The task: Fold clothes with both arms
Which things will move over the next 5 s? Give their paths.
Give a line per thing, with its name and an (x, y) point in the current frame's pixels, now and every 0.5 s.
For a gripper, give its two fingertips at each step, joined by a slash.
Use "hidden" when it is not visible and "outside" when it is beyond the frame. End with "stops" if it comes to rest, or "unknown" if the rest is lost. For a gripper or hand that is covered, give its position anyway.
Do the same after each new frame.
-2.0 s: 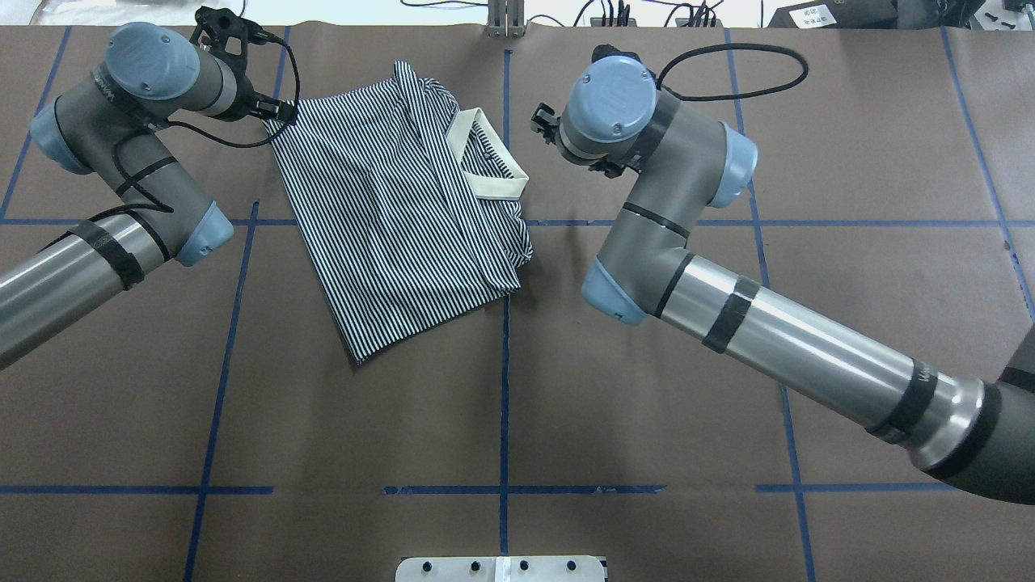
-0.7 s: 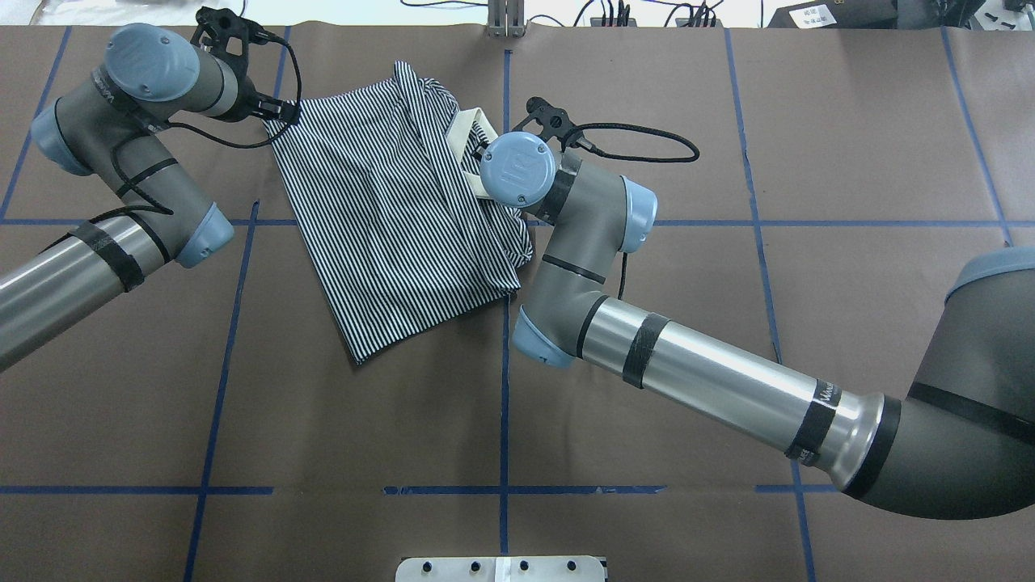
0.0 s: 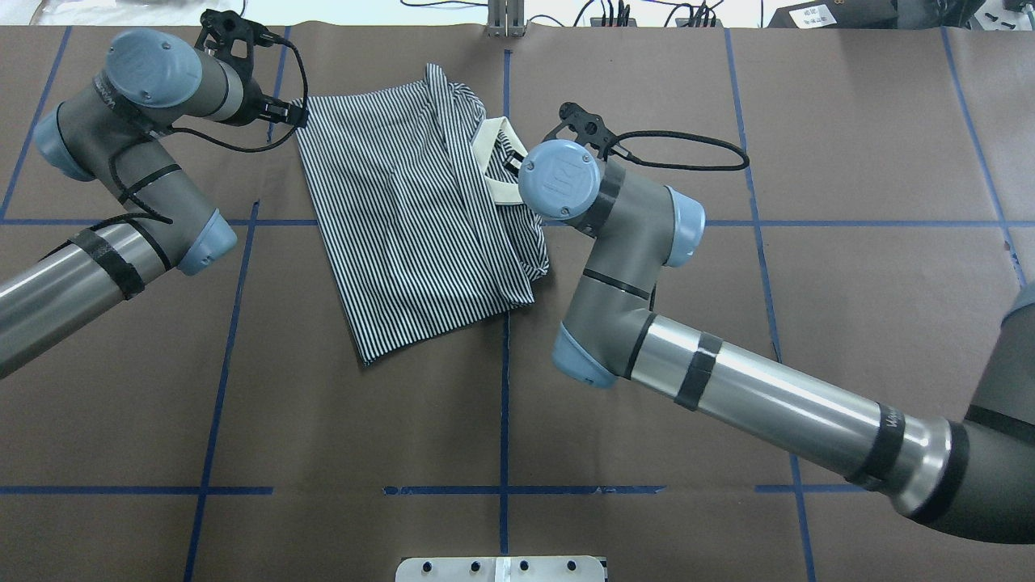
striped shirt with white collar: (417, 212) (482, 226) (505, 238) stops
robot's left gripper: (246, 105)/(299, 121) (262, 115)/(314, 130) (275, 121)/(327, 136) (289, 133)/(341, 147) (315, 201)/(366, 206) (369, 321)/(412, 308) (398, 362)/(425, 350) (400, 365)/(425, 353) (401, 367)/(425, 356) (403, 367)/(424, 358) (418, 382)/(426, 379)
robot's right gripper: (541, 188)/(544, 190) (605, 232)/(608, 234) (630, 261)/(637, 266) (645, 272)/(688, 289) (635, 302)/(690, 324) (620, 312)/(674, 339) stops

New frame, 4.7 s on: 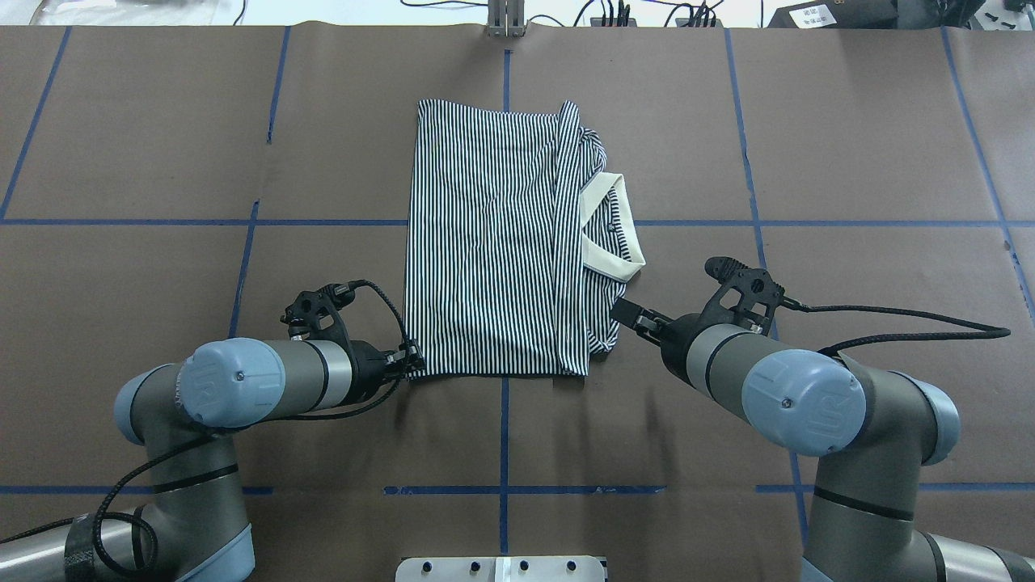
robot's right gripper: (621, 310)/(674, 338) (620, 310)/(673, 337) (619, 311)/(672, 338) (618, 311)/(671, 338) (619, 311)/(672, 338) (620, 311)/(673, 338) (618, 313)/(671, 340) (591, 328)/(634, 355) (570, 340)/(618, 366) (564, 340)/(612, 364) (564, 341)/(608, 354)

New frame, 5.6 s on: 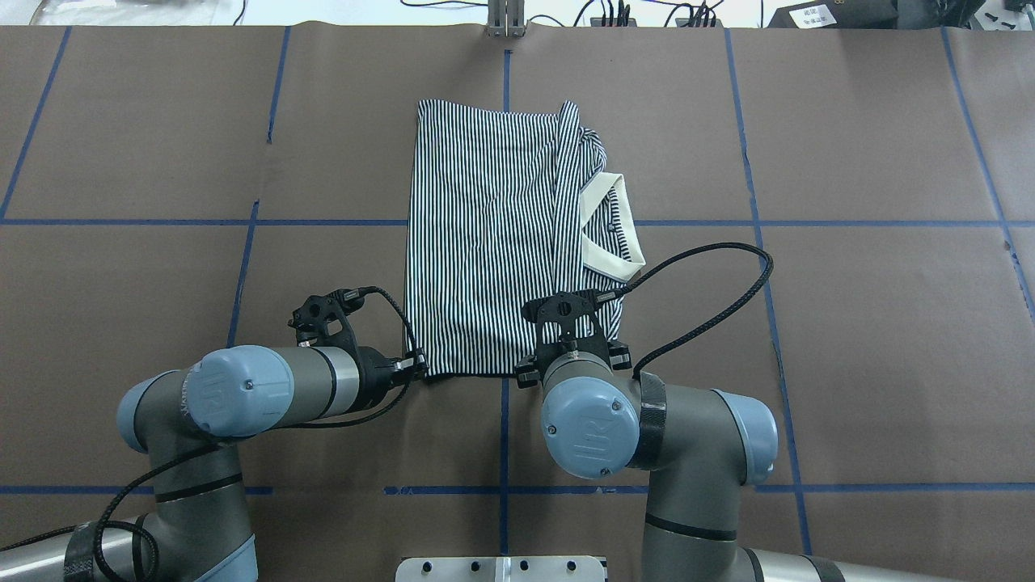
robot's right gripper: (549, 354)/(588, 346) (553, 352)/(583, 342) (556, 354)/(581, 346) (554, 360)/(578, 351) (563, 357)/(580, 351) (581, 341)/(581, 341) (627, 347)/(627, 346) (626, 360)/(635, 359) (583, 346)/(639, 346) (560, 315)/(618, 332) (573, 321)/(619, 341)

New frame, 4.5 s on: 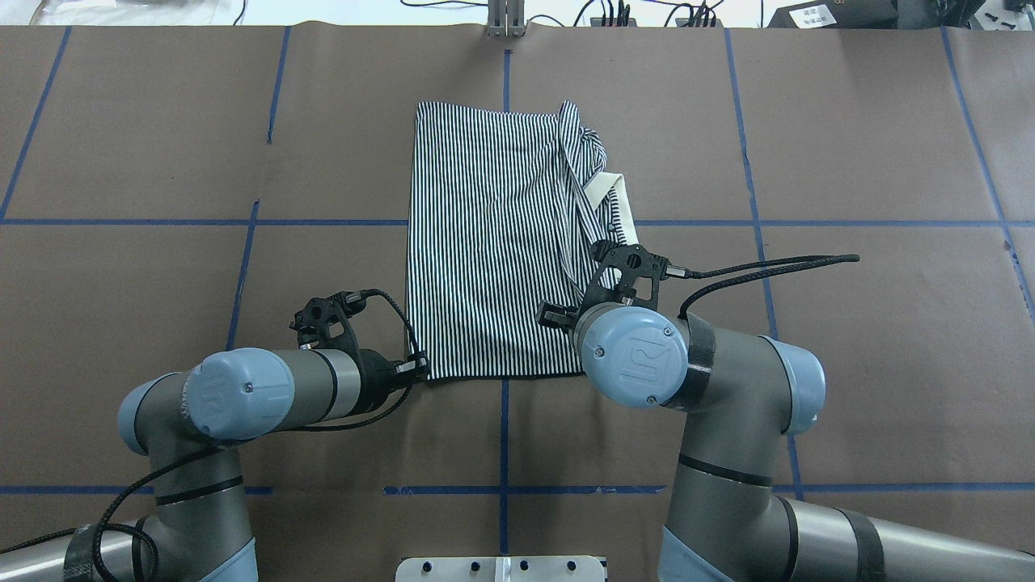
striped shirt with white collar: (513, 246) (513, 246) (513, 246) (513, 246) (513, 246) (513, 246) (514, 247) (514, 247) (513, 303) (513, 324) (513, 323)
robot's left gripper: (422, 373)/(423, 373) (422, 373)/(423, 373) (422, 373)/(423, 373) (422, 373)/(423, 373) (422, 374)/(423, 373) (422, 374)/(423, 374) (423, 374)/(424, 374) (427, 372)/(428, 372) (406, 399)/(407, 399) (387, 392)/(389, 392) (404, 306)/(406, 305)
robot's right gripper: (560, 315)/(618, 333) (573, 321)/(619, 341) (580, 330)/(624, 349) (585, 335)/(627, 352) (587, 338)/(625, 355) (596, 345)/(616, 353) (606, 348)/(608, 349) (601, 340)/(604, 341) (620, 357)/(623, 358) (628, 371)/(631, 372) (593, 292)/(596, 293)

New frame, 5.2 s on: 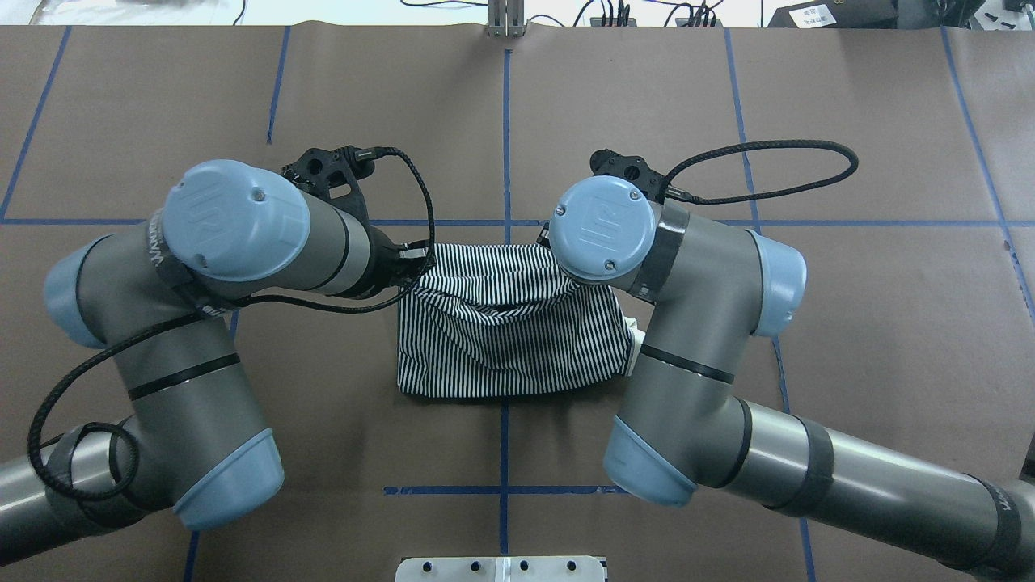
robot's left gripper: (407, 276)/(409, 275) (408, 239)/(409, 239) (403, 233)/(405, 232) (344, 204)/(388, 207) (311, 190)/(368, 198) (311, 190)/(368, 198) (312, 190)/(369, 197) (313, 190)/(370, 197) (260, 176)/(318, 193) (47, 88)/(109, 128) outside
robot's right gripper: (584, 262)/(587, 263) (576, 243)/(579, 245) (576, 243)/(579, 245) (553, 224)/(593, 237) (520, 260)/(579, 269) (529, 280)/(586, 278) (570, 230)/(625, 227) (601, 180)/(657, 180) (679, 141)/(740, 140) (903, 140)/(971, 123) outside

